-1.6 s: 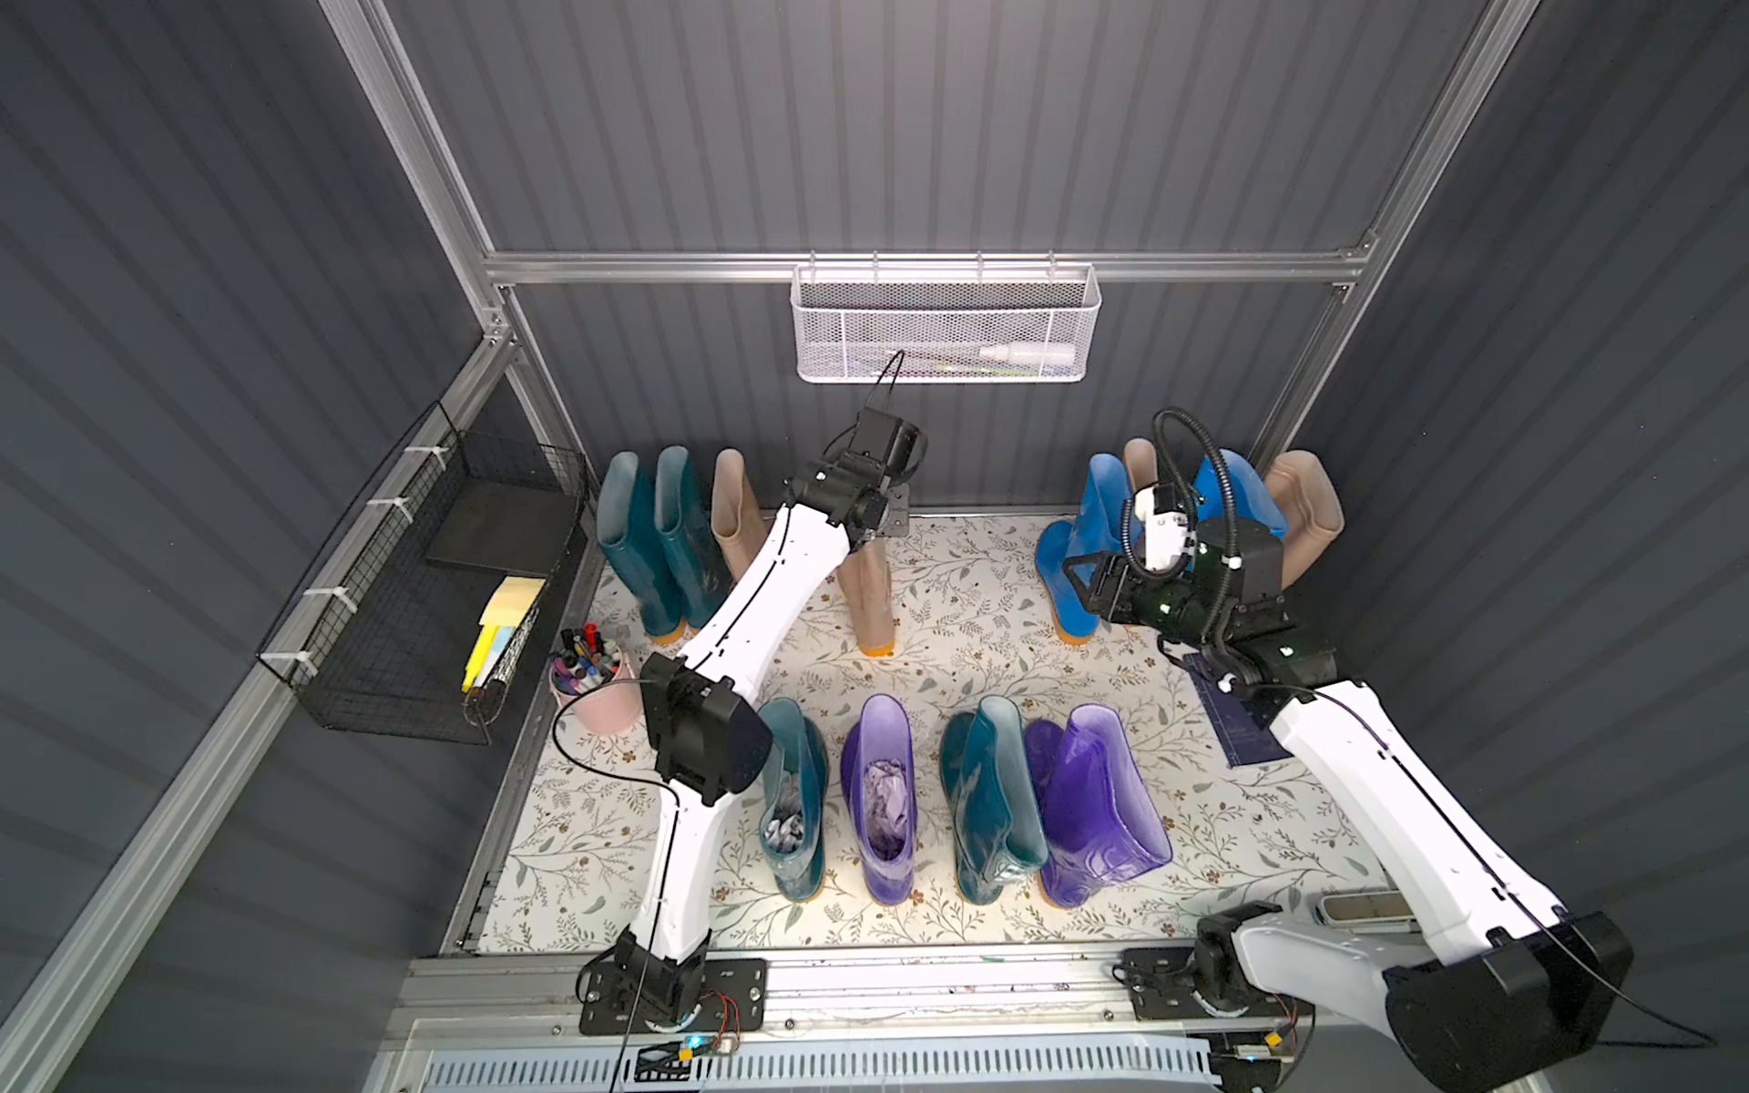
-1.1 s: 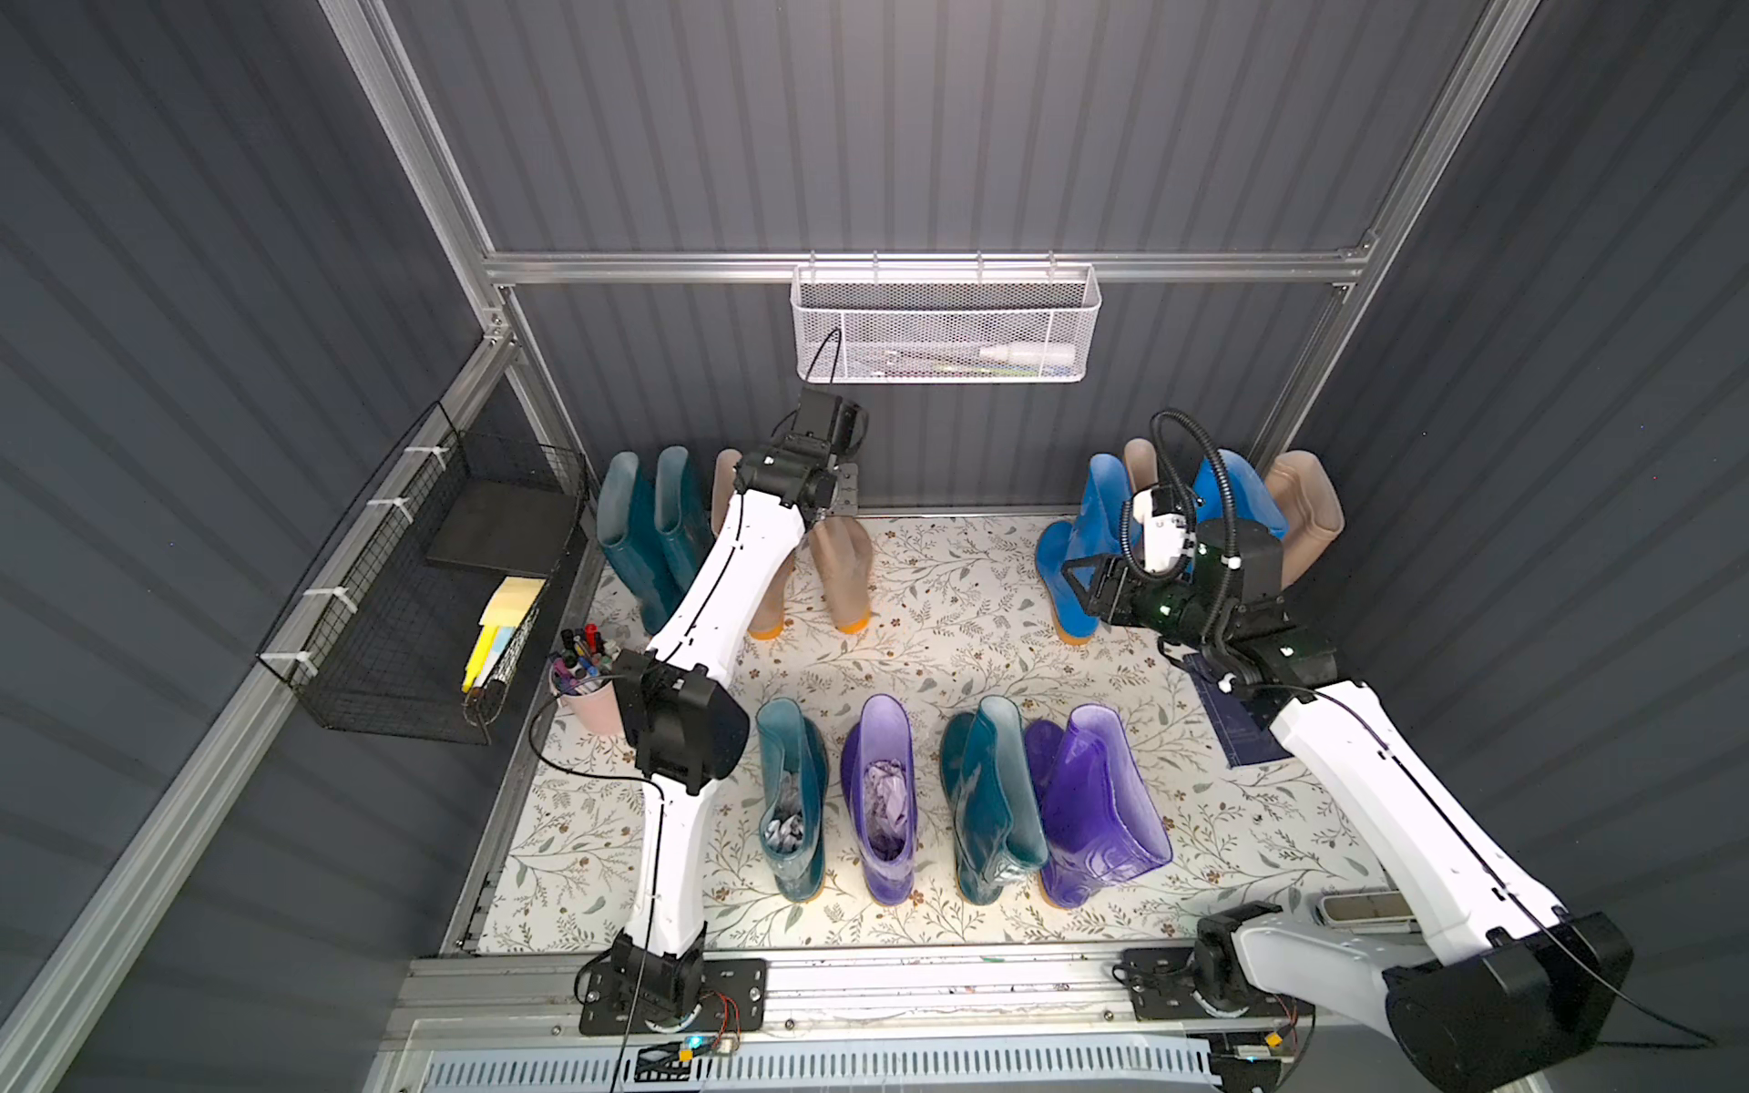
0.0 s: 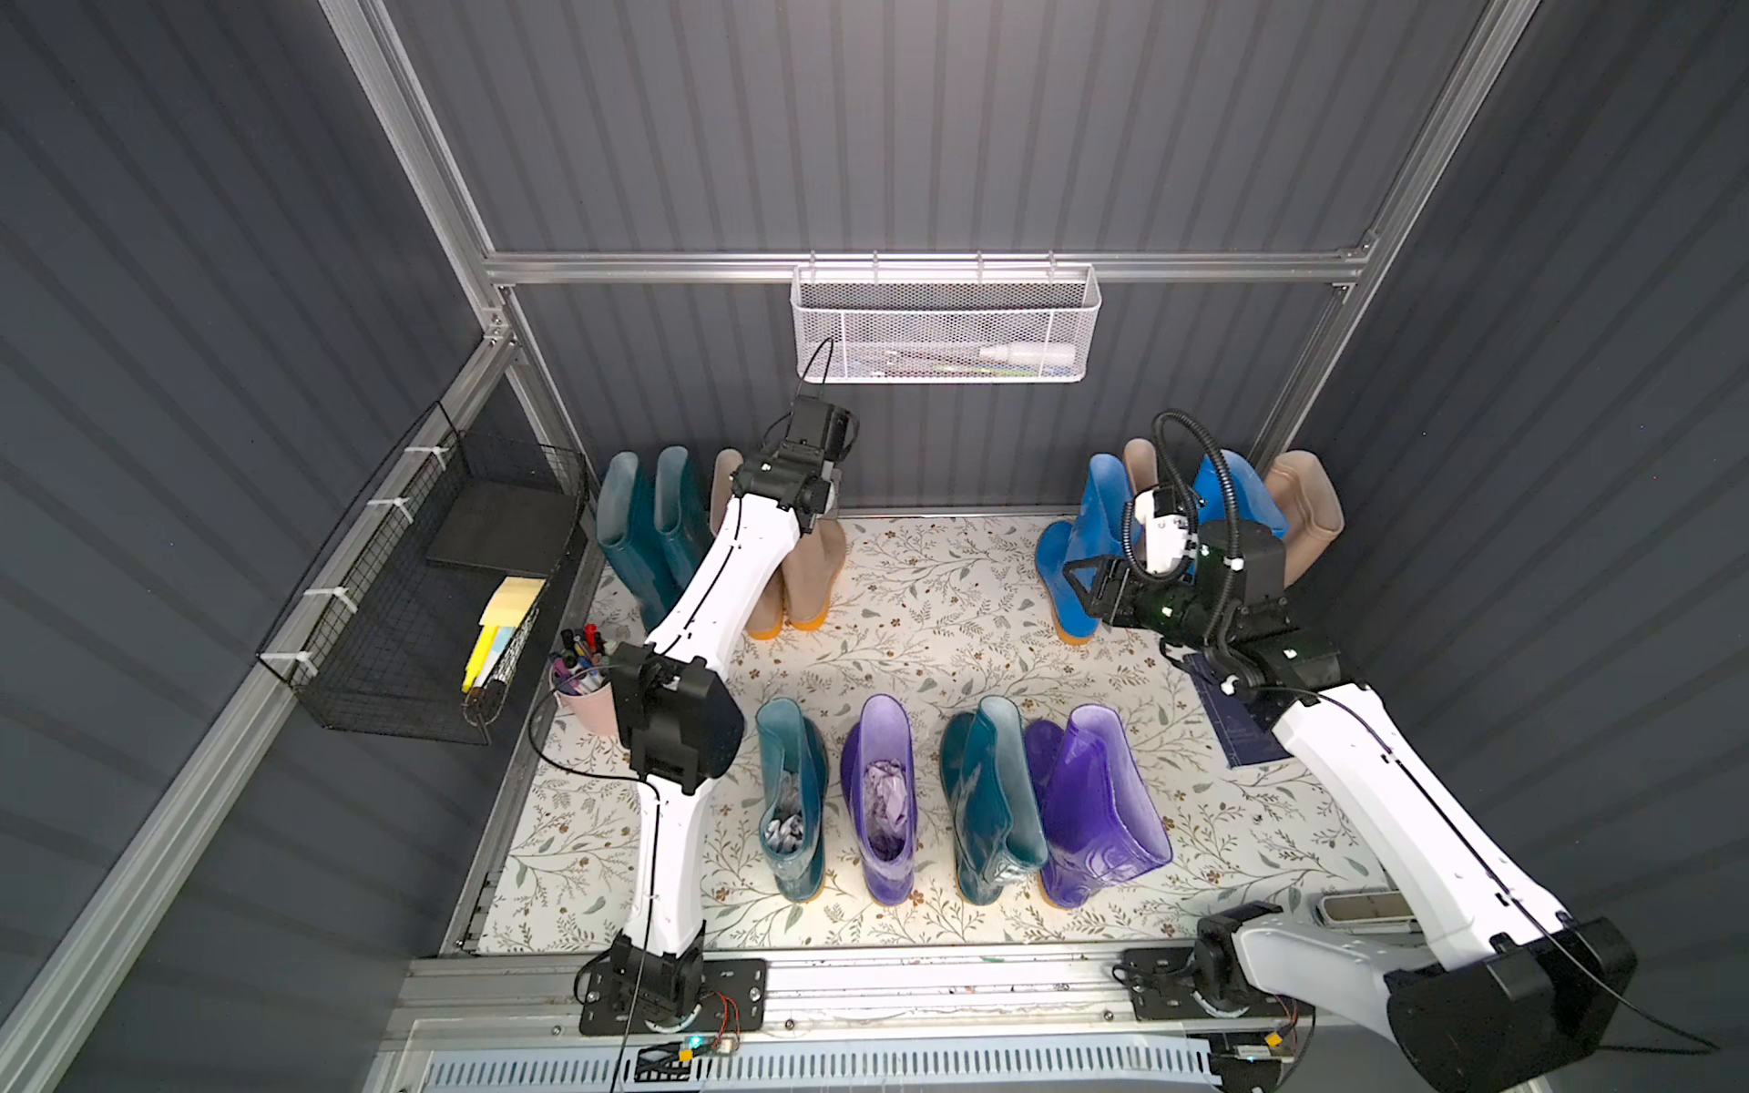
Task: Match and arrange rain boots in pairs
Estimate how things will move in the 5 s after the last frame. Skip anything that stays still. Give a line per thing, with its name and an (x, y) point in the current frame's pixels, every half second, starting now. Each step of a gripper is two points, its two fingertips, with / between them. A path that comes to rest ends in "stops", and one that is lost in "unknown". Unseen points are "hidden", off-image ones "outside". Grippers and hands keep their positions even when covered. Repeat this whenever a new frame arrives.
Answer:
robot's left gripper: (788, 487)/(790, 487) (781, 483)/(801, 484) (774, 475)/(818, 477) (770, 457)/(820, 458) (800, 465)/(852, 468) (849, 508)/(899, 518) (848, 513)/(897, 524) (842, 516)/(893, 526) stops
robot's right gripper: (1068, 568)/(1100, 572) (1067, 569)/(1100, 573) (1070, 559)/(1104, 563) (1080, 548)/(1118, 552) (1097, 534)/(1141, 541) (1106, 517)/(1155, 526) (1098, 531)/(1145, 541) (1084, 530)/(1128, 539) (1090, 520)/(1121, 526) (1103, 517)/(1104, 517) (1089, 514)/(1091, 515)

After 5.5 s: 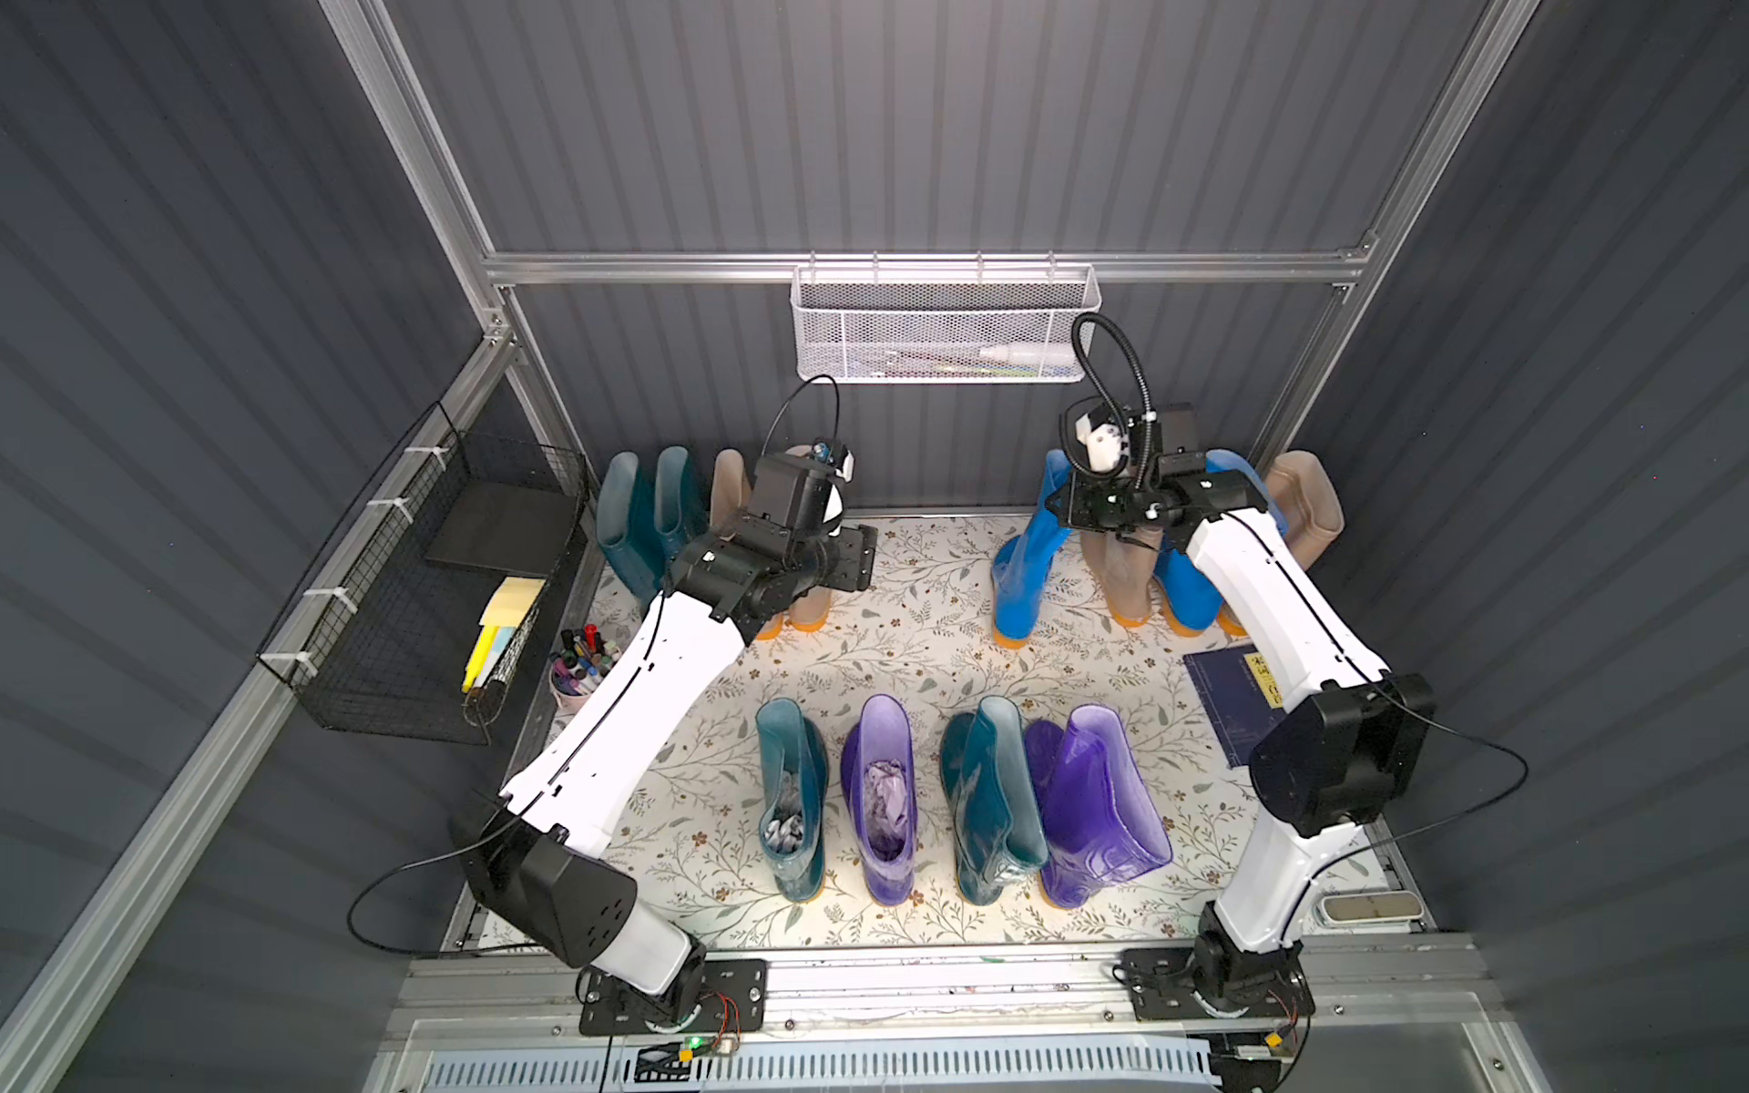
blue rain boot: (1030, 555) (946, 536) (905, 533) (877, 541) stops
robot's left gripper: (819, 533)/(872, 545) (801, 555)/(855, 567) (793, 576)/(848, 587) (792, 586)/(847, 596) (792, 585)/(847, 595) (793, 586)/(850, 597) (807, 543)/(867, 556) (837, 525)/(895, 540) (866, 546)/(919, 559) (880, 579)/(928, 588) (874, 582)/(922, 593)
robot's right gripper: (1048, 503)/(1050, 503) (961, 485)/(963, 485) (907, 490)/(909, 490) (884, 496)/(886, 496) (864, 501)/(866, 501) (855, 494)/(870, 490) (886, 440)/(909, 434) (1047, 432)/(1080, 429) (1221, 461)/(1263, 468) (1237, 480)/(1287, 490) (1231, 499)/(1285, 510)

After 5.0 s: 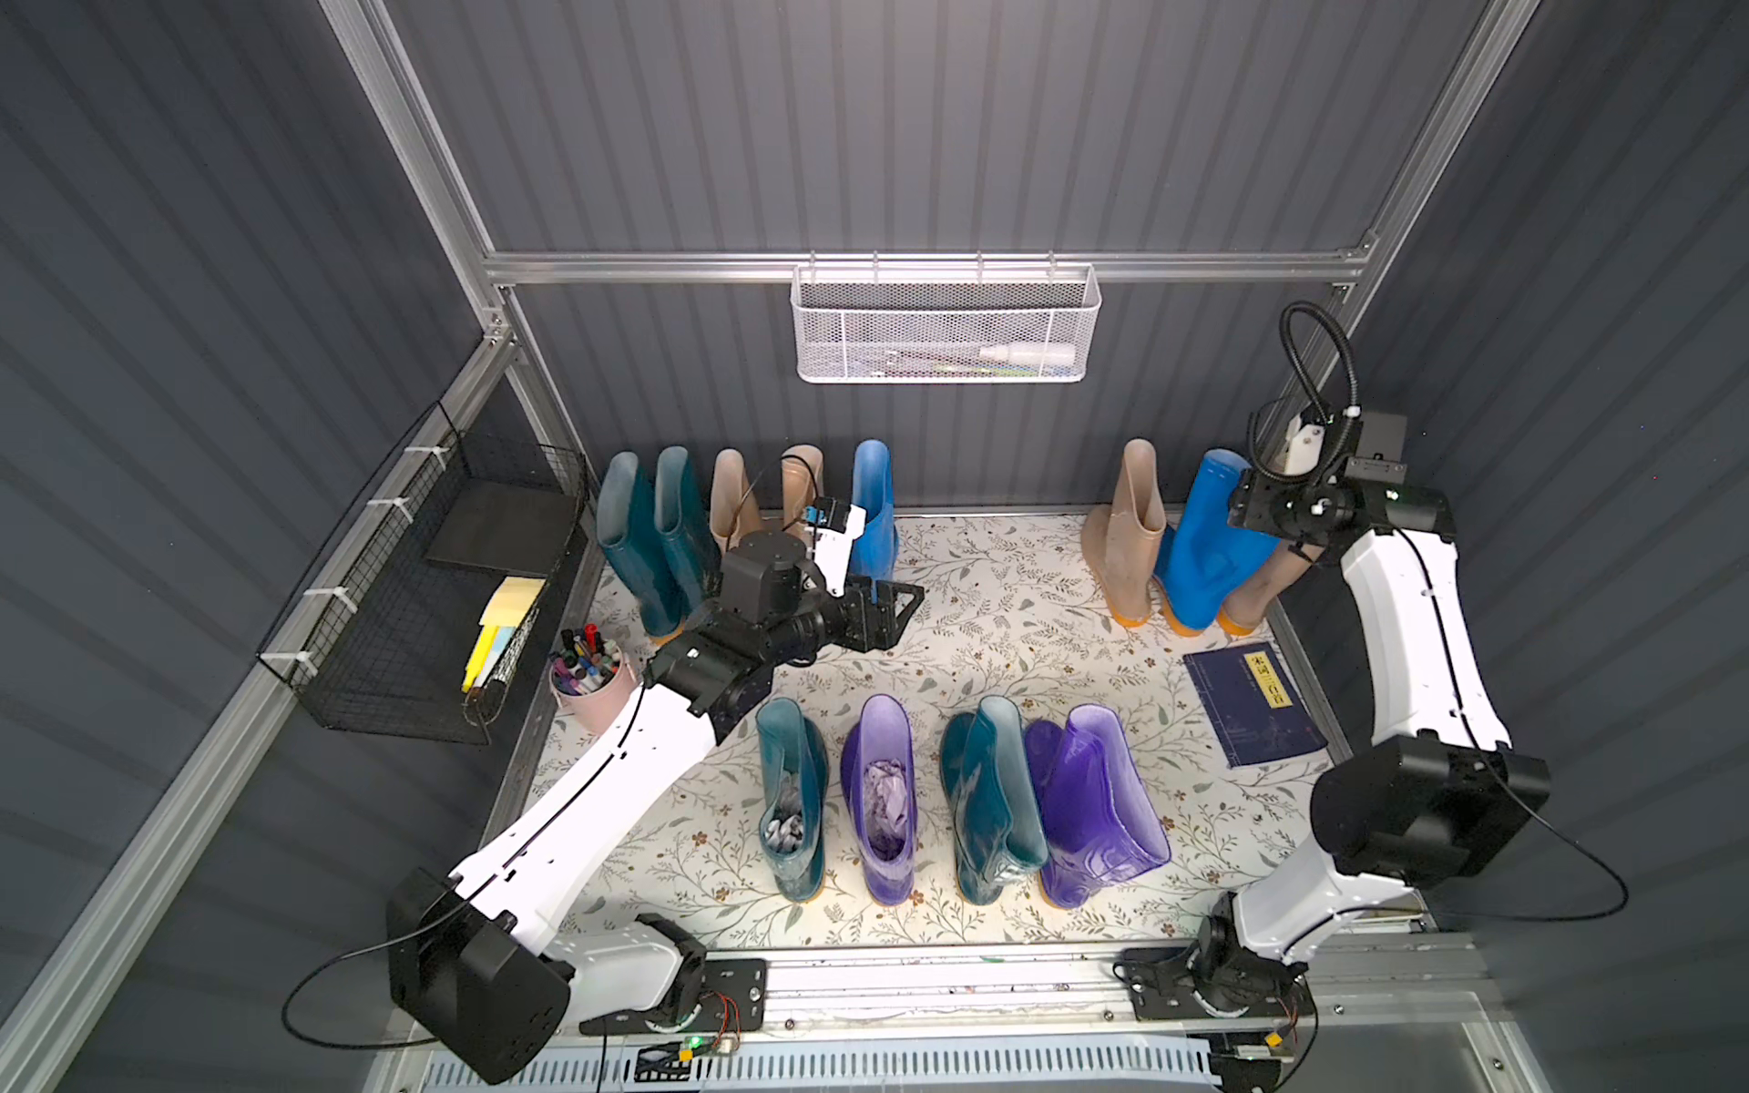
blue rain boot: (1216, 541) (1210, 541) (1206, 541) (1204, 541) (1205, 544) (1217, 556) (1230, 568) (1223, 536) (1161, 495) (1094, 490) (1031, 509)
robot's right gripper: (1231, 499)/(1285, 510) (1231, 525)/(1285, 537) (1237, 524)/(1289, 537) (1224, 514)/(1263, 524) (1228, 509)/(1230, 509) (1230, 518)/(1232, 519) (1261, 535)/(1264, 536) (1255, 506)/(1258, 507) (1212, 424)/(1215, 423) (1099, 415)/(1102, 415) (1019, 448)/(1021, 447)

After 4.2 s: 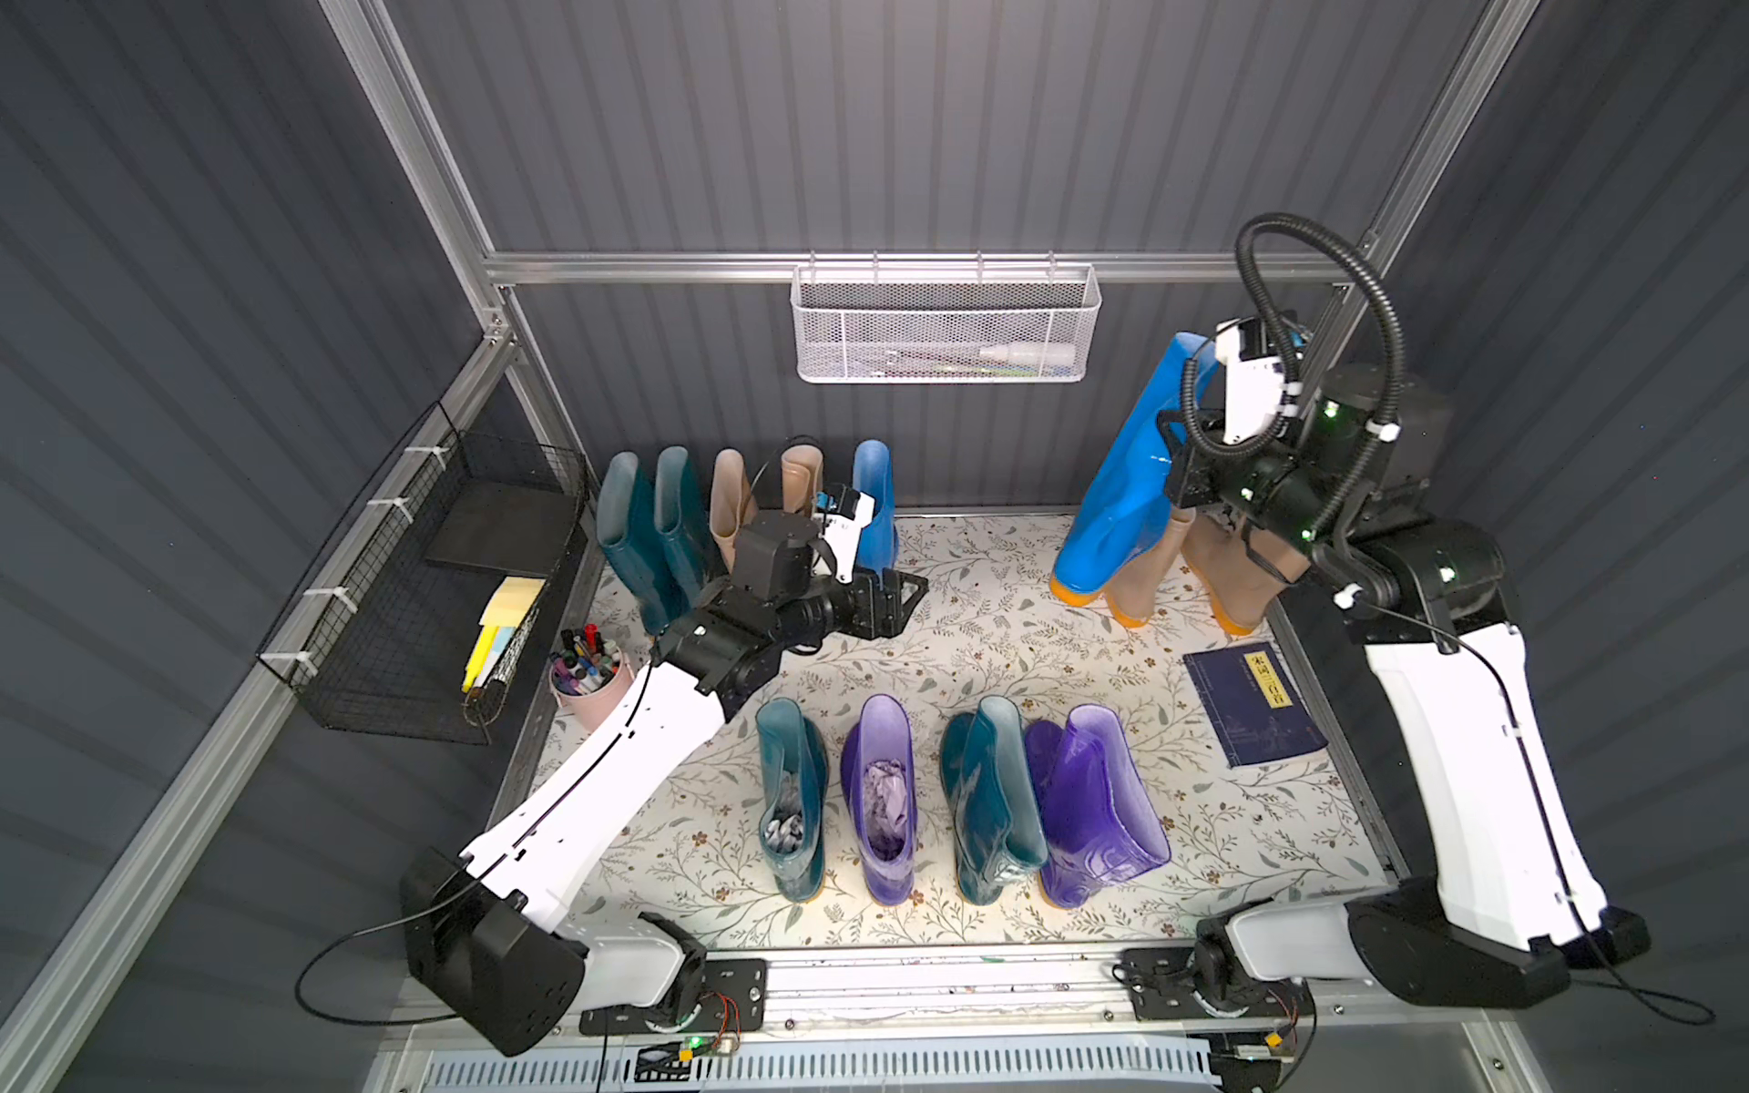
blue rain boot: (1131, 478) (1069, 497) (1006, 516) (943, 536) stops
robot's left gripper: (878, 576)/(926, 585) (859, 576)/(910, 585) (841, 579)/(894, 589) (840, 588)/(892, 597) (840, 590)/(892, 599) (839, 589)/(892, 599) (839, 589)/(892, 598) (838, 589)/(892, 598) (842, 586)/(899, 597) (874, 541)/(930, 558) (974, 564)/(1022, 594)
robot's right gripper: (1160, 415)/(1163, 415) (1068, 424)/(1071, 423) (994, 469)/(996, 469) (954, 487)/(956, 487) (940, 486)/(942, 486) (931, 488)/(933, 489) (927, 496)/(932, 496) (926, 476)/(947, 476) (958, 461)/(989, 459) (1099, 442)/(1144, 444) (1158, 464)/(1211, 473)

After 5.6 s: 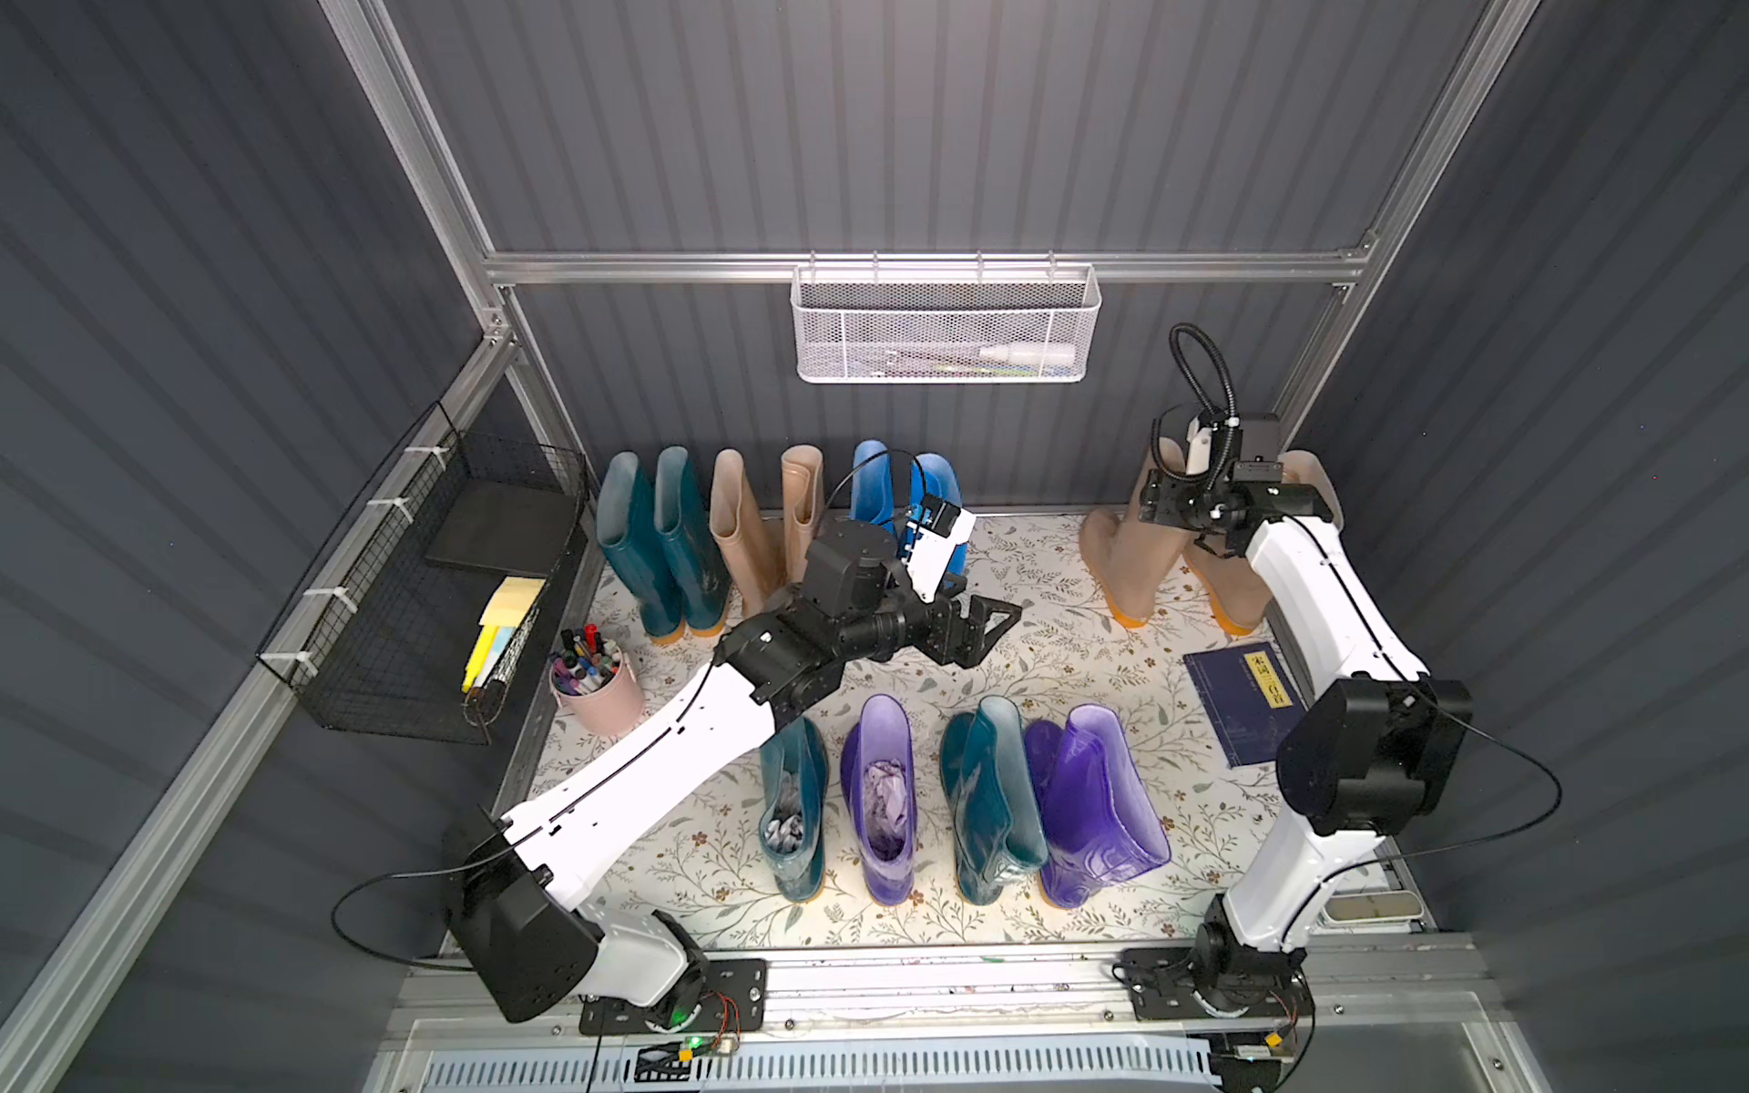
beige rain boot: (1140, 538) (1134, 538) (1086, 536) (1037, 534) (1003, 535) (989, 539) stops
robot's left gripper: (967, 581)/(1018, 610) (957, 584)/(1009, 611) (953, 582)/(1006, 609) (940, 587)/(993, 614) (921, 595)/(975, 623) stops
robot's right gripper: (1145, 495)/(1195, 503) (1156, 494)/(1165, 496) (1147, 495)/(1149, 496) (1098, 493)/(1100, 493) (997, 497)/(999, 497) (985, 500)/(987, 501) (981, 503)/(982, 504) (993, 505)/(995, 506) (1001, 510)/(1003, 511) (989, 498)/(1004, 503) (990, 479)/(1019, 487)

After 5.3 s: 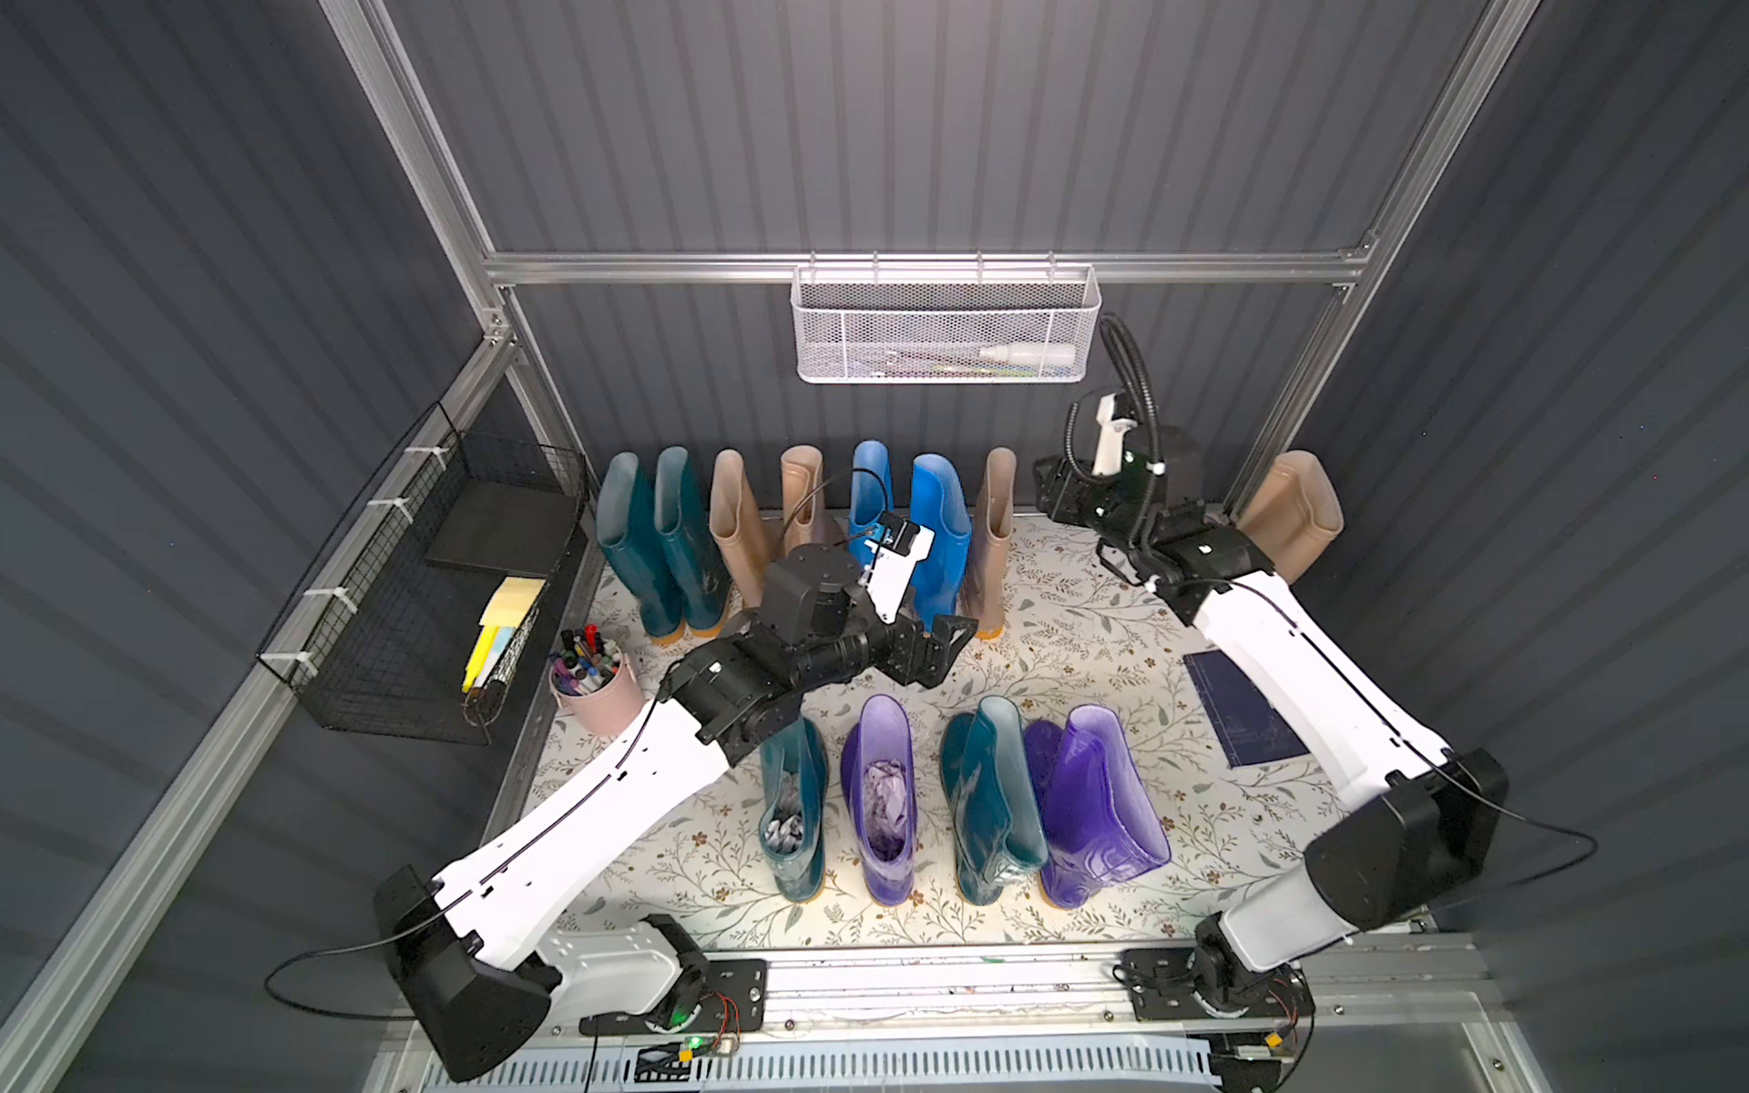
beige rain boot: (1263, 544) (1263, 544) (1263, 544) (1263, 544) (1263, 544) (1263, 544) (1256, 544) (1251, 546) (1246, 546) (1221, 542) (1183, 536)
robot's right gripper: (1036, 465)/(1074, 472) (1197, 532)/(1250, 547) (1310, 571)/(1363, 601) (1319, 560)/(1365, 584) (1316, 533)/(1357, 551) (1306, 525)/(1336, 541) (1289, 510)/(1312, 523) (1291, 509)/(1307, 519) (1286, 514)/(1288, 516) (1242, 506)/(1243, 507) (1123, 487)/(1125, 488)

